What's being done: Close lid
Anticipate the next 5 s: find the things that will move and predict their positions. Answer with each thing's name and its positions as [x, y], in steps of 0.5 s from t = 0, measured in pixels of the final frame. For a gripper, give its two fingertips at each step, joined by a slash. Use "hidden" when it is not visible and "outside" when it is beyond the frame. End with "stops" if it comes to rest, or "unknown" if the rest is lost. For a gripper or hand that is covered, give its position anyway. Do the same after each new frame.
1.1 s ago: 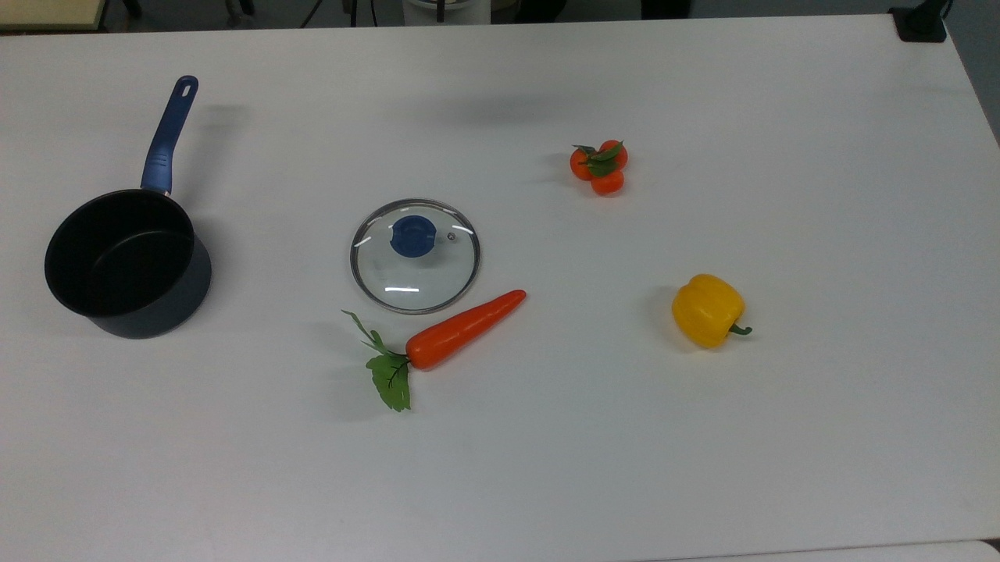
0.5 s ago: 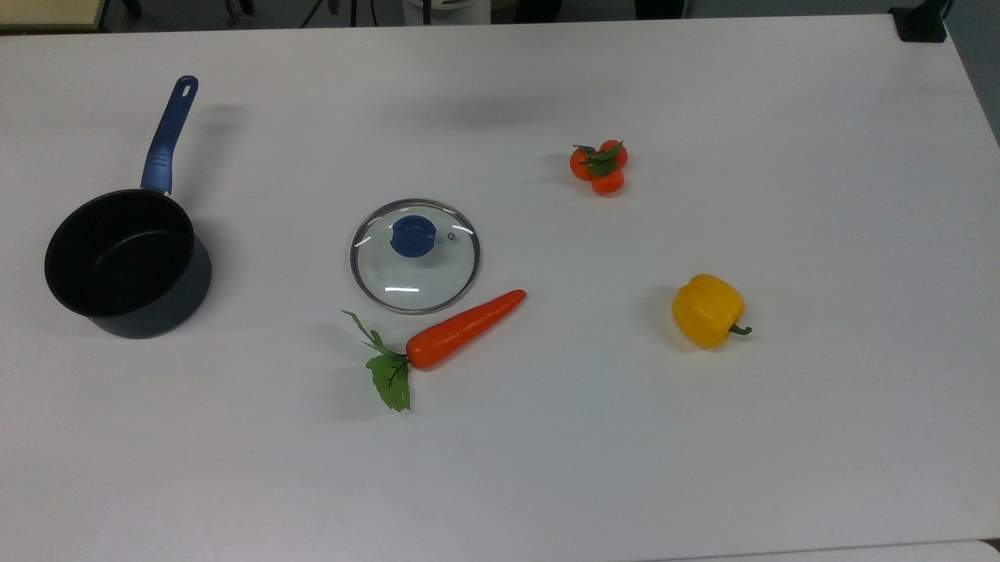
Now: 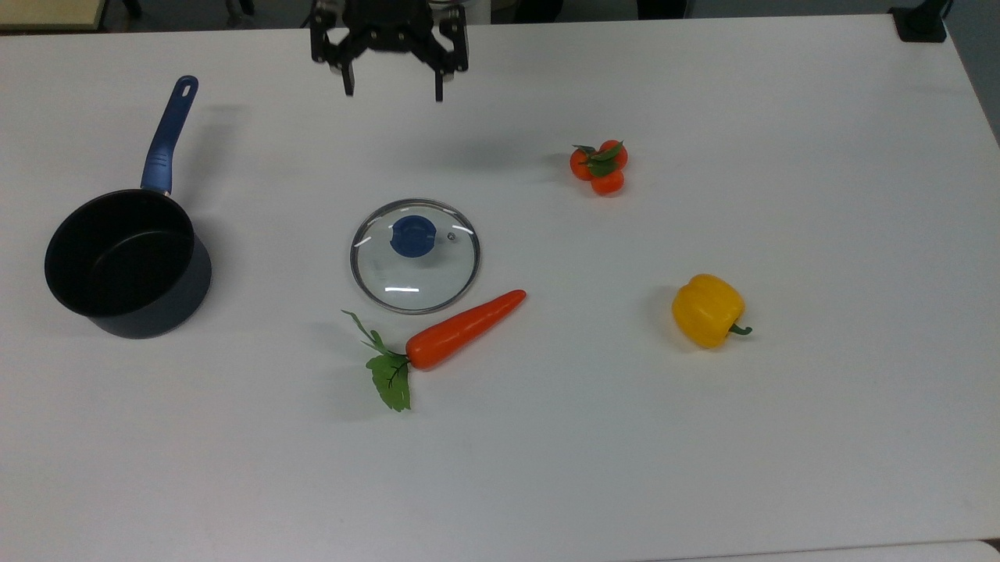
glass lid with blue knob: [414, 256] [414, 256] [414, 256] [414, 256] [410, 256] [371, 242] [266, 215] [166, 214] [115, 230] [108, 245] [113, 252]
gripper: [353, 92]/[435, 96] [370, 179]/[444, 180] [374, 215]/[443, 216] [375, 234]/[437, 235] [390, 238]/[434, 240] [368, 224]/[414, 230] [233, 179]/[282, 194] [121, 180]/[167, 199] [86, 189]/[131, 209] [79, 215]/[121, 235] [85, 218]/[127, 238]

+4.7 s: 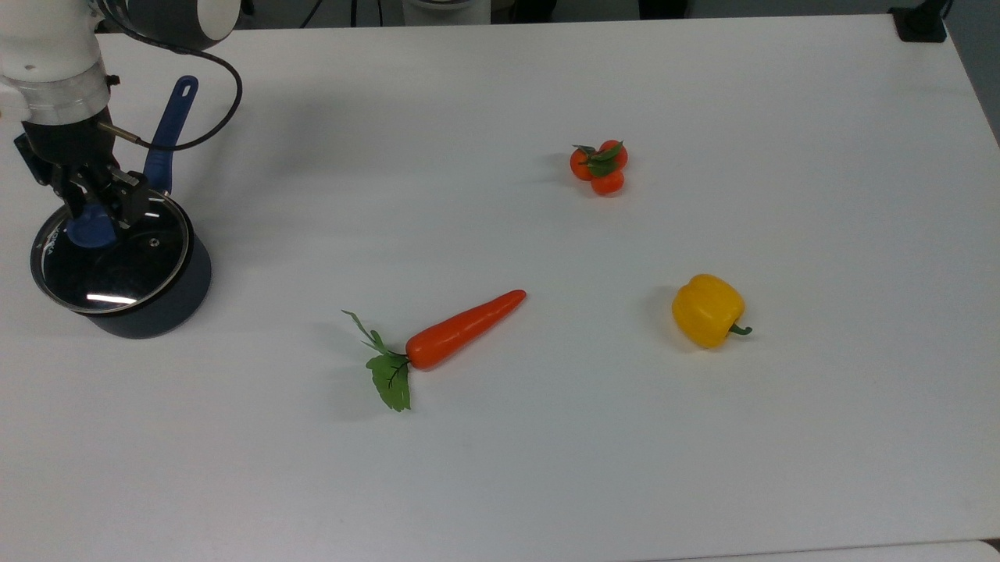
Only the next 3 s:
gripper: [83, 217]/[124, 236] [87, 219]/[128, 238] [90, 219]/[131, 239] [85, 215]/[137, 239] [88, 215]/[155, 243] [229, 179]/[311, 193] [327, 40]/[415, 45]

